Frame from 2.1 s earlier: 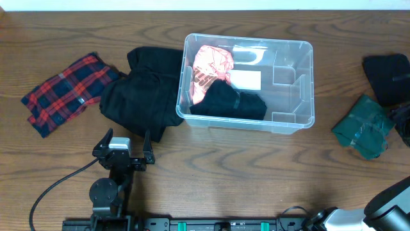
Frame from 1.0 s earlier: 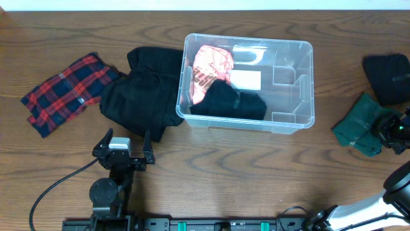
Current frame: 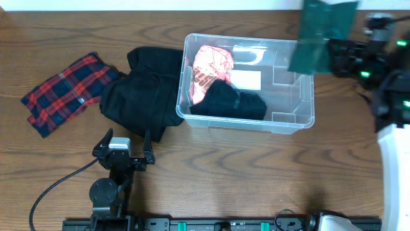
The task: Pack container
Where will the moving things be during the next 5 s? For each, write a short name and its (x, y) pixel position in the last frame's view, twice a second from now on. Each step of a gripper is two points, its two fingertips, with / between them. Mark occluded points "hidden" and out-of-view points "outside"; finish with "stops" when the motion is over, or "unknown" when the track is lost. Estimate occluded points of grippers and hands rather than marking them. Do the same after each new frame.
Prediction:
green folded garment: (322, 35) (252, 44) (243, 64) (246, 72) (247, 73) (247, 74) stops
robot's right gripper: (325, 42)/(327, 42) (256, 47)/(257, 47) (249, 65)/(250, 65) (253, 73)/(254, 74) (243, 71)/(264, 70) (247, 55)/(258, 53) (235, 63)/(242, 61) (233, 71)/(242, 69) (242, 53)/(247, 51) (235, 78)/(235, 78) (237, 89)/(237, 89)

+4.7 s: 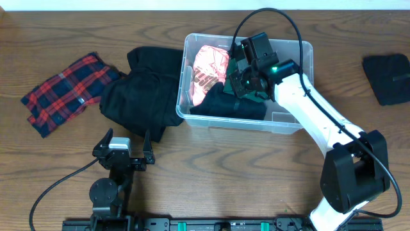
robot's right gripper: (235, 81)/(235, 81) (238, 93)/(238, 93) (232, 91)/(232, 91) (241, 85)/(241, 85) (241, 79)/(241, 79) (241, 89)/(241, 89) (239, 85)/(240, 85) (298, 47)/(298, 47) (408, 59)/outside outside outside

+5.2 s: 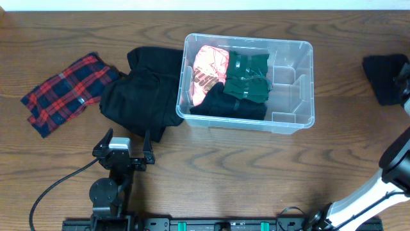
small black folded garment: (389, 79) (388, 80) (377, 81) (353, 84) (339, 85) (339, 85) (339, 85) (339, 85) (341, 84) (344, 53) (310, 57)
robot's right gripper: outside (401, 84)/(401, 84) (380, 89)/(380, 89) (349, 92)/(349, 92) (340, 84)/(348, 88) (361, 83)/(375, 92) (350, 90)/(365, 101) (343, 96)/(347, 99) (347, 94)/(349, 96) (357, 59)/(360, 60) (300, 58)/(302, 58)

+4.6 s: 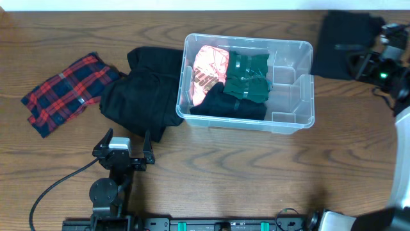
small black folded garment: (345, 45) (301, 60) (278, 71) (282, 76) (280, 76) (278, 76) (277, 78) (277, 81) (277, 83) stops
robot's right gripper: (345, 54)/(347, 55) (292, 62)/(295, 62) (285, 79)/(287, 79) (287, 80)/(290, 80) (284, 80)/(287, 80) (281, 80)/(283, 80) (278, 85)/(281, 85) (278, 90)/(291, 90) (279, 82)/(303, 79) (291, 76)/(292, 76) (286, 88)/(287, 88)

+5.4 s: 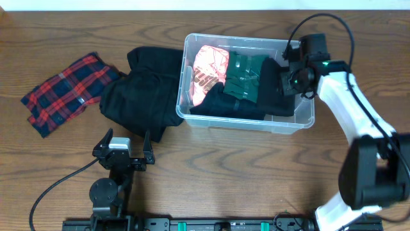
robot's right gripper: (286, 83)/(286, 83) (272, 74)/(272, 74) (256, 91)/(257, 90) (261, 80)/(261, 80) (280, 118)/(280, 118) (292, 128)/(292, 128) (295, 133)/(295, 133) (298, 132)/(298, 132) (297, 131)/(297, 131) (298, 128)/(298, 128) (299, 126)/(299, 126)

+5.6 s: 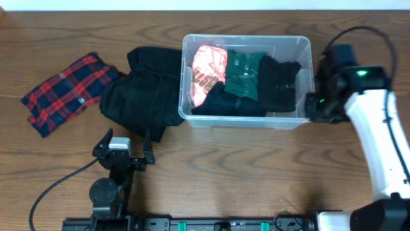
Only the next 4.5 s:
clear plastic bin: (247, 81) (247, 81) (247, 81) (247, 81) (247, 81) (247, 81) (247, 81) (249, 81) (251, 81) (256, 81)
robot's left gripper: (113, 128)/(147, 130) (113, 128)/(147, 130) (113, 128)/(147, 130) (110, 129)/(145, 130) (98, 117)/(133, 112) (101, 67)/(137, 67) (157, 76)/(158, 76) (175, 82)/(176, 82) (184, 85)/(185, 85) (172, 82)/(173, 82)
robot's right gripper: (312, 115)/(322, 116) (337, 105)/(373, 118) stops

